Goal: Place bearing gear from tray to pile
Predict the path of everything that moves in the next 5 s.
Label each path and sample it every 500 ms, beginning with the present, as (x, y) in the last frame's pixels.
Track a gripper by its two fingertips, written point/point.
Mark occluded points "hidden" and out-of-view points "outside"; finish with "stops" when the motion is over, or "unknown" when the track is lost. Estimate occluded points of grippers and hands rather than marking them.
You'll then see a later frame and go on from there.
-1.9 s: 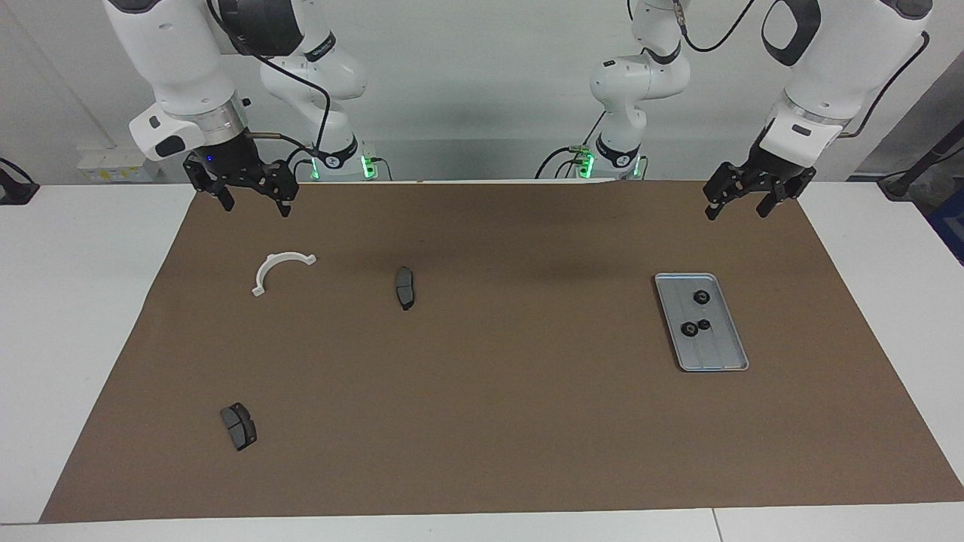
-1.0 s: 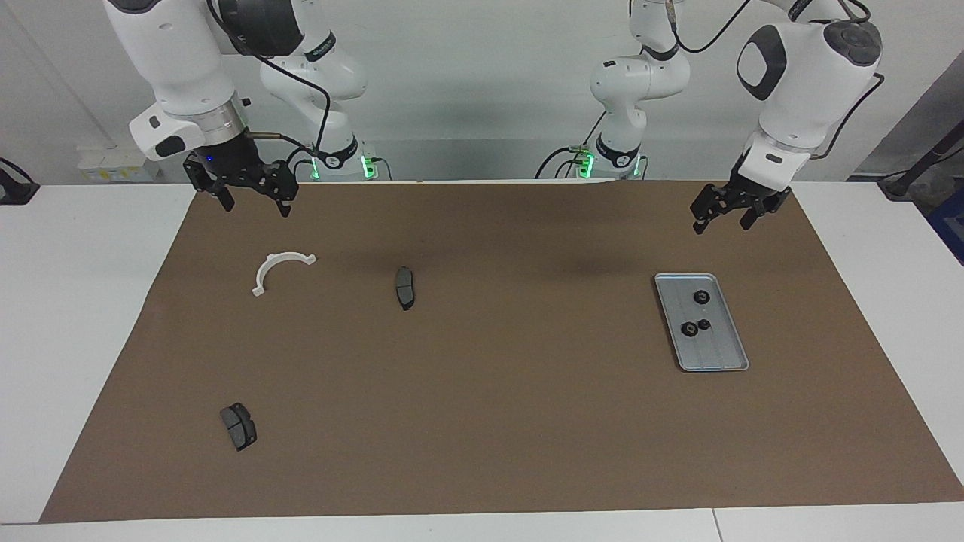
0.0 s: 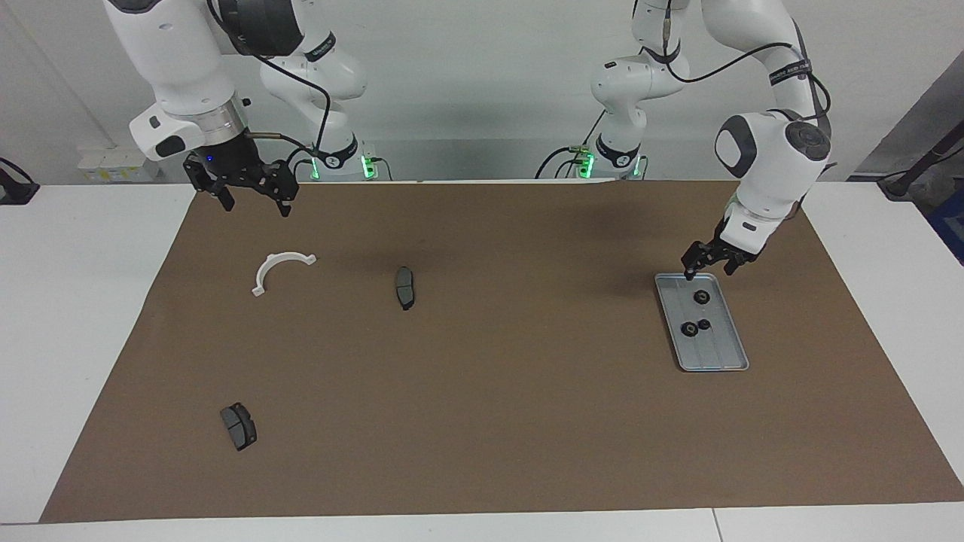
black bearing gear: (702, 297) (702, 297) (702, 297) (701, 297) (702, 303) (643, 309) (557, 295) (525, 290) stops
robot's left gripper: (691, 278)/(728, 272) (686, 287)/(716, 283) (686, 289)/(711, 286) (687, 295)/(708, 293) (693, 297)/(705, 296) (649, 313)/(661, 311) (541, 294)/(553, 291) (509, 287)/(535, 282) (577, 314)/(605, 306) (668, 320)/(699, 317) (695, 318)/(719, 318)

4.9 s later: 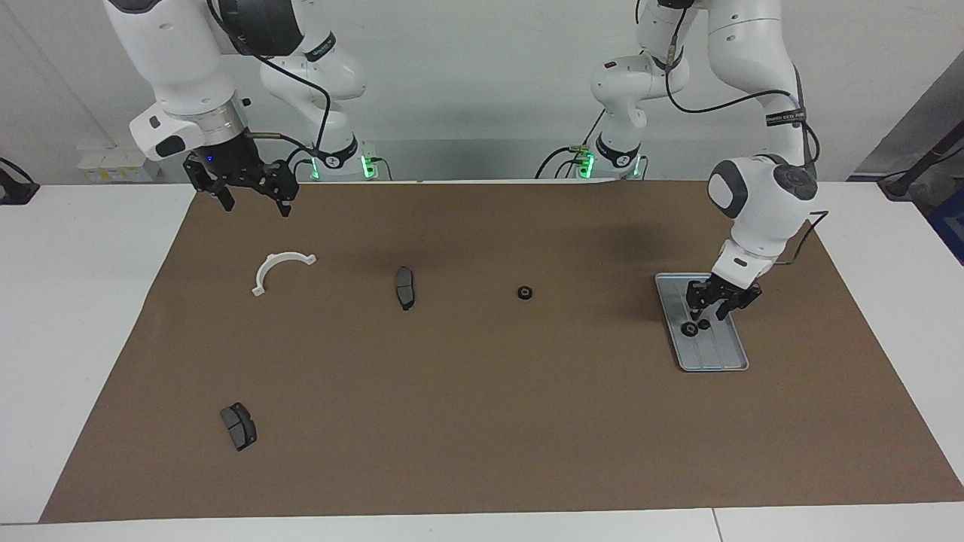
small black bearing gear: (703, 324) (703, 324) (703, 324) (703, 324) (704, 324) (706, 326) (701, 328) (646, 324) (558, 306) (512, 291) (490, 284)
robot's left gripper: (696, 318)/(722, 317) (691, 318)/(713, 318) (696, 320)/(713, 320) (699, 324)/(717, 325) (701, 326)/(717, 327) (704, 327)/(714, 328) (709, 329)/(720, 329) (649, 329)/(658, 328) (554, 310)/(563, 308) (492, 287)/(502, 286) (481, 284)/(502, 281)
robot's right gripper: (232, 207)/(284, 213) (232, 207)/(284, 213) (232, 207)/(284, 213) (232, 207)/(284, 213) (232, 207)/(284, 213) (232, 207)/(284, 213) (232, 207)/(284, 213) (232, 207)/(284, 213) (234, 210)/(287, 215) (294, 219)/(347, 222) (353, 244)/(402, 247)

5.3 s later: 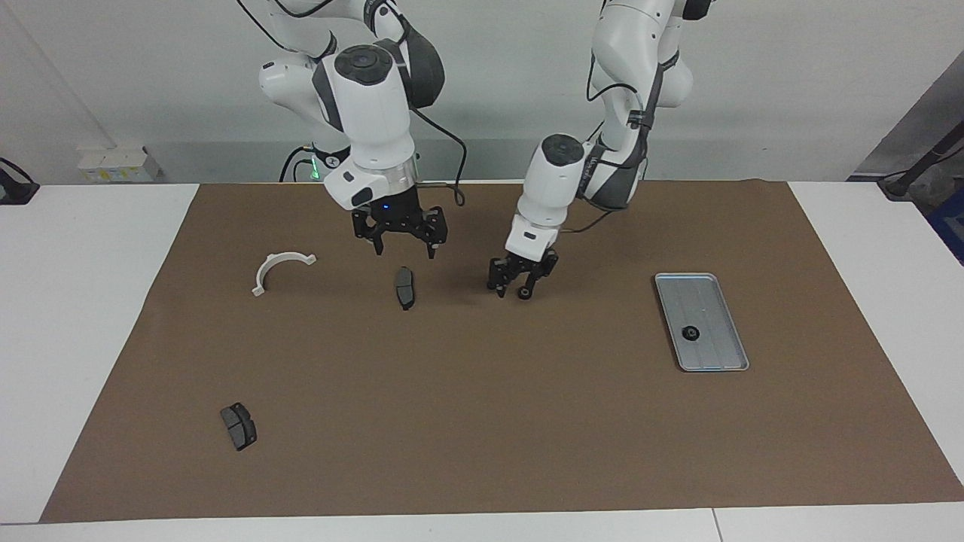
small black bearing gear: (491, 285) (491, 285) (491, 285) (491, 285) (487, 287) (454, 300) (362, 326) (283, 338) (247, 338) (238, 339) (247, 346)
black bearing gear: (690, 333) (690, 333) (690, 333) (690, 333) (689, 333) (687, 335) (683, 337) (631, 334) (555, 318) (511, 297) (488, 288)
robot's left gripper: (502, 296)/(528, 290) (639, 324)/(664, 317) (700, 324)/(724, 319) (694, 335)/(717, 330) (689, 337)/(707, 333) (687, 336)/(701, 333) (682, 340)/(696, 337) (623, 340)/(636, 336) (554, 324)/(567, 320) (500, 297)/(513, 294) (473, 285)/(494, 283)
robot's right gripper: (383, 252)/(431, 256) (451, 264)/(495, 267) (477, 277)/(517, 280) (479, 286)/(510, 288) (489, 285)/(500, 286) (454, 303)/(464, 304) (352, 329)/(363, 330) (269, 338)/(280, 339) (237, 337)/(249, 338) (231, 337)/(243, 337) (244, 347)/(255, 346)

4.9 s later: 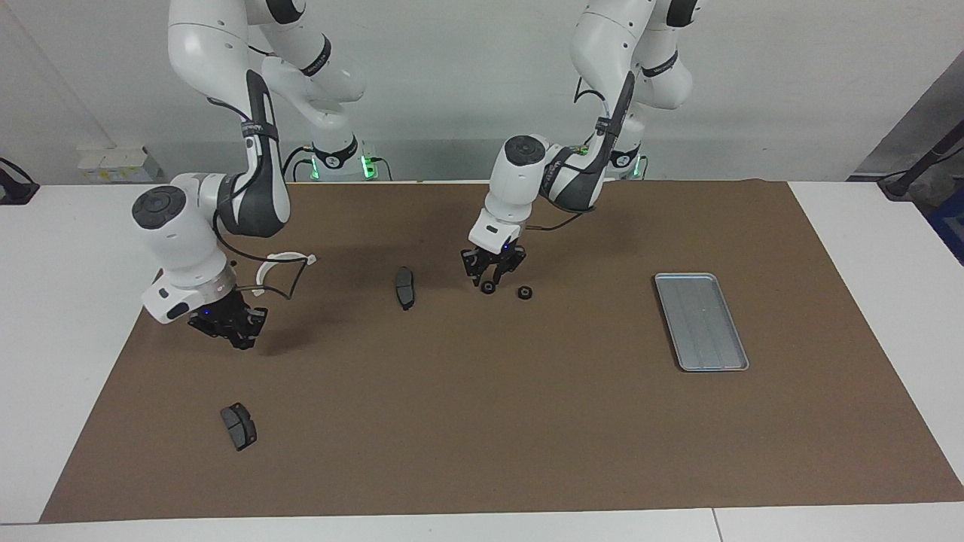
small black bearing gear: (244, 345) (259, 351) stops
black bearing gear: (488, 288) (488, 288) (488, 288) (488, 288) (488, 288) (488, 288) (489, 288) (491, 289) (436, 320) (362, 330) (318, 321)
robot's left gripper: (476, 286)/(493, 284) (511, 302)/(547, 292) (647, 290)/(688, 281) (701, 253)/(748, 246) (702, 247)/(750, 240) (696, 253)/(743, 246) stops
robot's right gripper: (238, 344)/(250, 344) (241, 349)/(263, 349) (267, 340)/(314, 338) (385, 312)/(429, 314) (442, 292)/(483, 294) (465, 294)/(501, 295) (477, 292)/(506, 292) (485, 292)/(499, 292) (430, 321)/(445, 323) (353, 334)/(368, 335) (299, 318)/(314, 319)

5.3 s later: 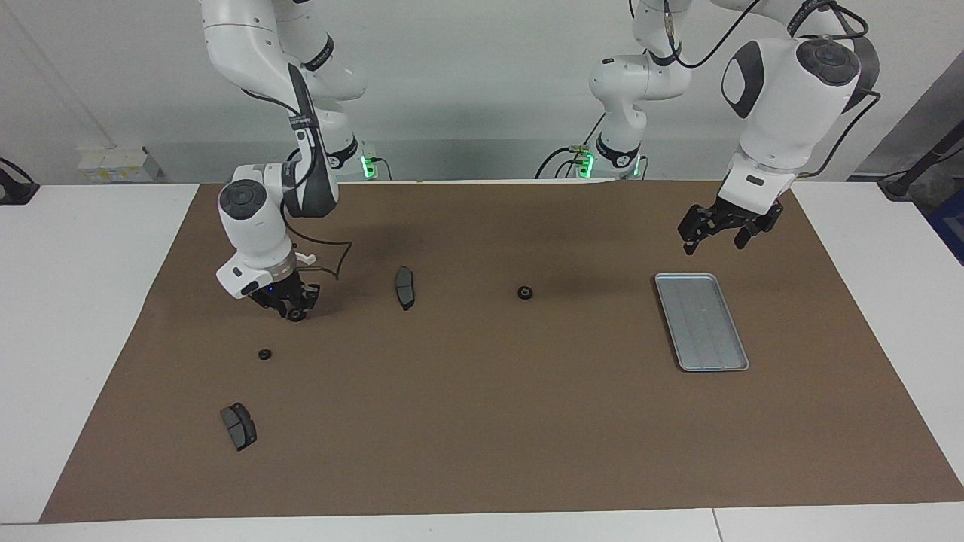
black bearing gear: (524, 292) (524, 292) (524, 292) (524, 292) (524, 292) (524, 292) (524, 292) (524, 292) (523, 294) (482, 305) (394, 325)
robot's right gripper: (285, 315)/(304, 316) (305, 314)/(348, 314) (403, 301)/(445, 301) (469, 286)/(509, 285) (494, 291)/(533, 291) (503, 289)/(537, 288) (514, 293)/(538, 291) (514, 294)/(536, 293) (517, 296)/(531, 295) (487, 306)/(503, 307) (378, 326)/(394, 327)

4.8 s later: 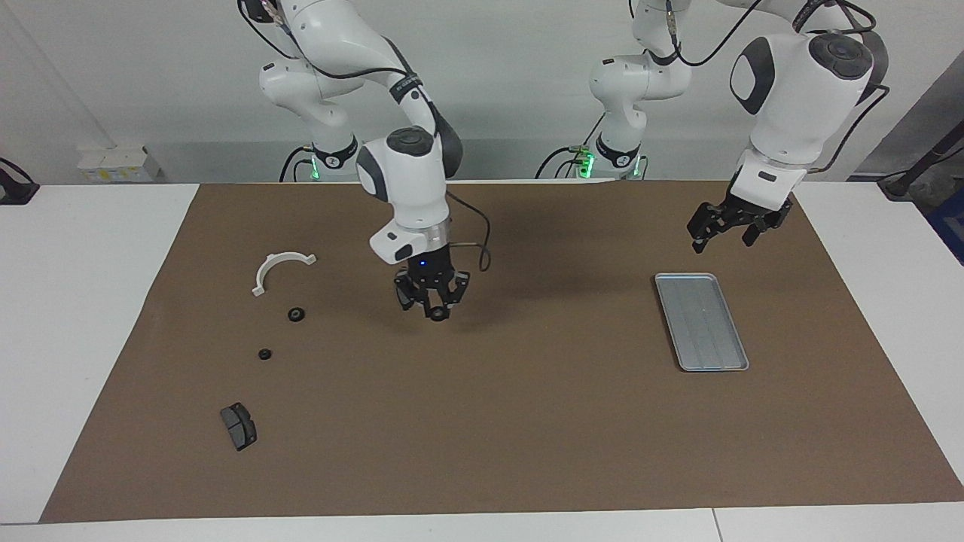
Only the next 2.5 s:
black bearing gear: (438, 315) (346, 337) (318, 358) (325, 366) stops
robot's right gripper: (425, 316)/(442, 317) (336, 339)/(353, 339) (309, 359)/(325, 360) (303, 361)/(342, 363) (263, 305)/(313, 310) (226, 243)/(282, 249)

